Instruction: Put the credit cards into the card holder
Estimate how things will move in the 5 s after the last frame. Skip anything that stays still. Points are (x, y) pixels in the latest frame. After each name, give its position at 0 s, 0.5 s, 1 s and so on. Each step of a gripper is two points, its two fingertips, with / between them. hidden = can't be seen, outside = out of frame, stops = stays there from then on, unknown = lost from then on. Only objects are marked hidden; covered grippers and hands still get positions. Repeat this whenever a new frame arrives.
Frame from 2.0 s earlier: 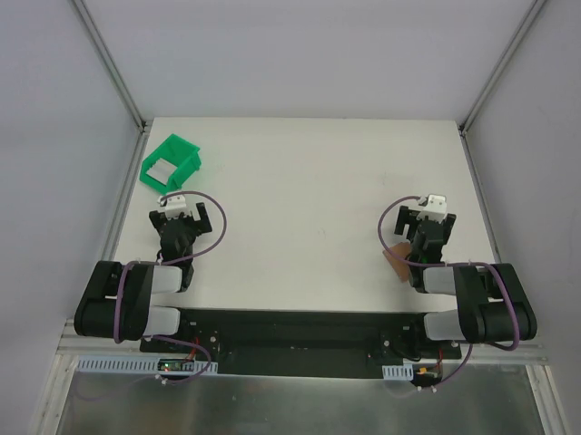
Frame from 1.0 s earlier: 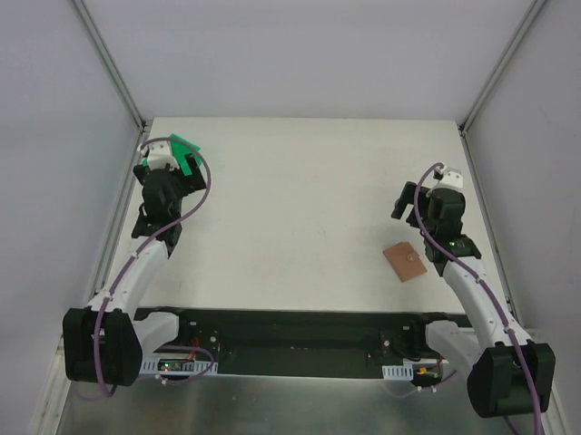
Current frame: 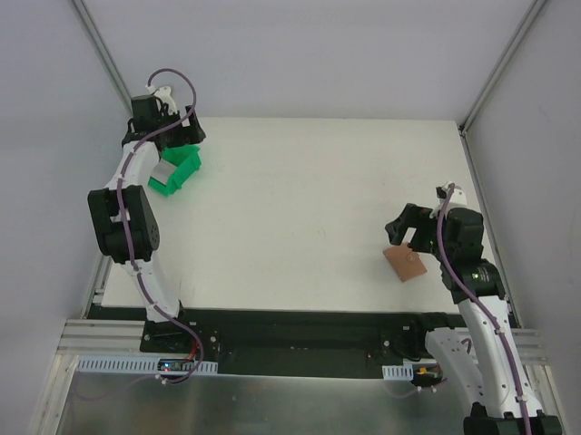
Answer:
green plastic bin with cards: (171, 164) (172, 165) (173, 165) (176, 168) (199, 177) (235, 186) (270, 193) (290, 195) (295, 195) stops
robot's left gripper: (179, 137)/(205, 133) (186, 142)/(210, 139) (193, 154)/(216, 150) (203, 162)/(224, 157) (227, 175)/(247, 171) (264, 189)/(284, 187) (303, 196)/(325, 194) (326, 184)/(349, 181) (304, 183)/(329, 184) (249, 201)/(276, 199) (238, 199)/(265, 200)
robot's right gripper: (388, 226)/(417, 230) (385, 231)/(413, 235) (383, 233)/(410, 238) (380, 237)/(407, 242) (378, 239)/(403, 246) (377, 241)/(402, 248) (376, 242)/(402, 250) (376, 243)/(401, 253) (377, 236)/(401, 244) (385, 218)/(412, 229) (411, 247)/(434, 268)

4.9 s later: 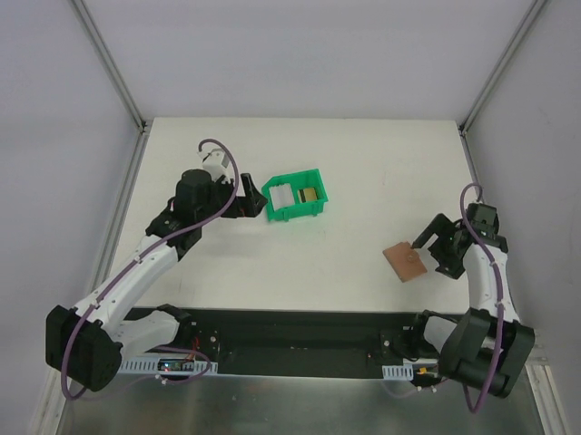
brown leather card holder: (405, 261) (403, 258) (403, 257) (402, 256) (373, 237) (361, 229) (354, 233) (346, 240) (331, 261) (318, 273) (314, 274)
robot's left gripper: (239, 197)/(266, 198) (241, 206)/(267, 208) (260, 222)/(283, 228) (269, 235)/(292, 241) (270, 236)/(293, 242) (277, 243)/(300, 249) (277, 238)/(300, 244) (276, 237)/(300, 244) (279, 243)/(302, 248) (297, 264)/(316, 265) (304, 264)/(317, 263)
robot's right gripper: (413, 247)/(436, 267) (390, 258)/(411, 276) (374, 259)/(396, 271) (397, 249)/(418, 264) (392, 249)/(393, 250) (374, 242)/(382, 248) (364, 213)/(380, 220) (358, 228)/(361, 229) (342, 252)/(342, 252) (330, 266)/(330, 266) (325, 264)/(325, 264)

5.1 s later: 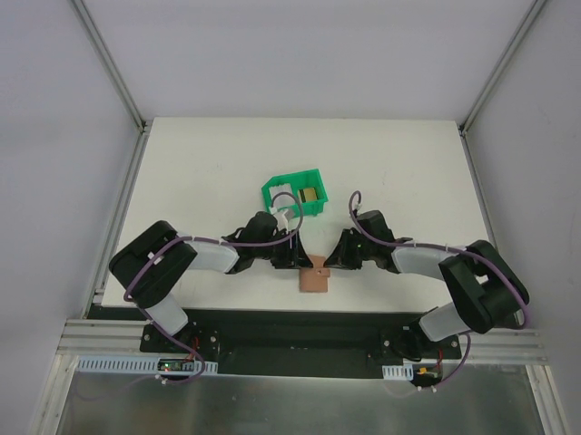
brown leather card holder: (314, 274) (313, 274) (311, 274) (306, 279) (305, 280) (304, 280) (301, 280) (295, 277) (292, 272) stops
robot's left gripper: (305, 266)/(313, 265) (304, 267)/(310, 267) (306, 264)/(307, 264) (304, 270)/(304, 271) (303, 270)/(304, 270) (301, 269)/(302, 269) (297, 269)/(298, 269) (287, 262)/(288, 262) (286, 262)/(288, 263) (287, 263)/(288, 263) (277, 264)/(290, 264)
robot's right gripper: (324, 264)/(324, 264) (321, 264)/(322, 264) (319, 264)/(324, 265) (314, 268)/(320, 267) (309, 277)/(314, 277) (309, 282)/(310, 282) (306, 287)/(306, 287) (311, 300)/(315, 299) (304, 268)/(317, 266) (303, 271)/(317, 268) (315, 275)/(315, 275)

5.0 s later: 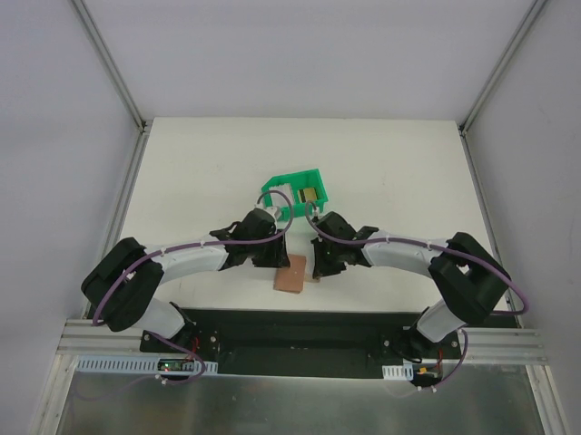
brown leather card holder: (290, 274) (290, 274) (286, 271) (285, 267) (284, 266) (278, 266) (284, 268) (287, 269) (286, 270) (284, 272) (282, 272)
robot's left gripper: (279, 263)/(290, 264) (280, 257)/(302, 262) (277, 258)/(299, 264) (277, 258)/(290, 262) (278, 257)/(279, 257) (263, 263)/(263, 263) (268, 259)/(268, 259) (271, 262)/(271, 262) (270, 265)/(270, 265) (267, 269)/(267, 269) (267, 270)/(267, 270)
robot's right gripper: (315, 275)/(315, 275) (312, 272)/(312, 272) (303, 261)/(303, 261) (302, 260)/(302, 260) (307, 261)/(307, 261) (304, 251)/(304, 251) (321, 260)/(325, 261) (313, 251)/(318, 252) (302, 262)/(306, 263) (299, 263)/(300, 263) (292, 261)/(296, 261)

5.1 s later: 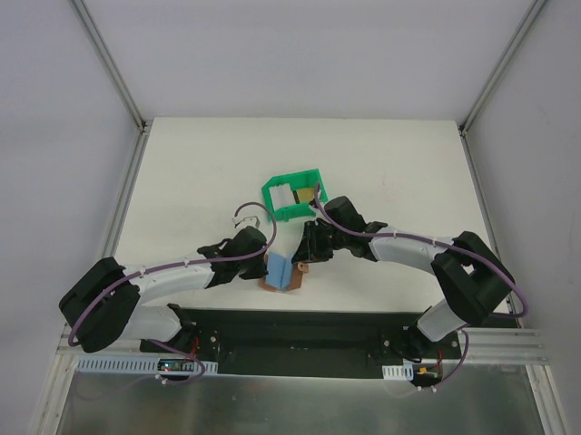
robot's right gripper: (292, 261)/(295, 261) (294, 263)/(297, 263) (299, 265)/(307, 265) (288, 256)/(300, 257) (278, 254)/(296, 254) (282, 258)/(298, 257) (304, 262)/(309, 261) (305, 252)/(308, 251) (287, 255)/(287, 255) (294, 278)/(294, 278) (294, 278)/(294, 278)

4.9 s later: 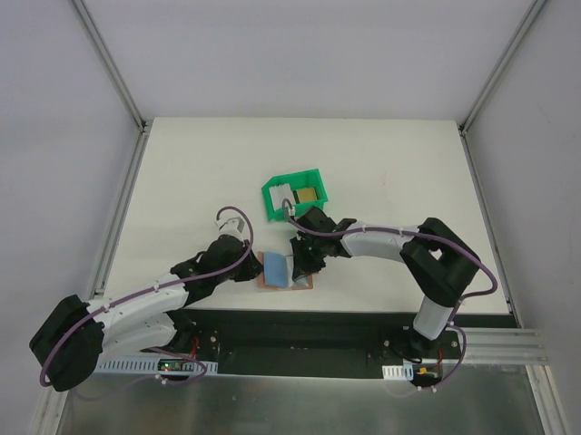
robot's right gripper: (294, 278)/(294, 278) (294, 278)/(294, 278) (293, 278)/(293, 278) (293, 278)/(293, 278) (296, 274)/(297, 273) (299, 262)/(303, 260) (291, 201)/(306, 199) (283, 192)/(303, 190) (280, 196)/(300, 195) (276, 196)/(292, 196) (280, 196)/(288, 196)

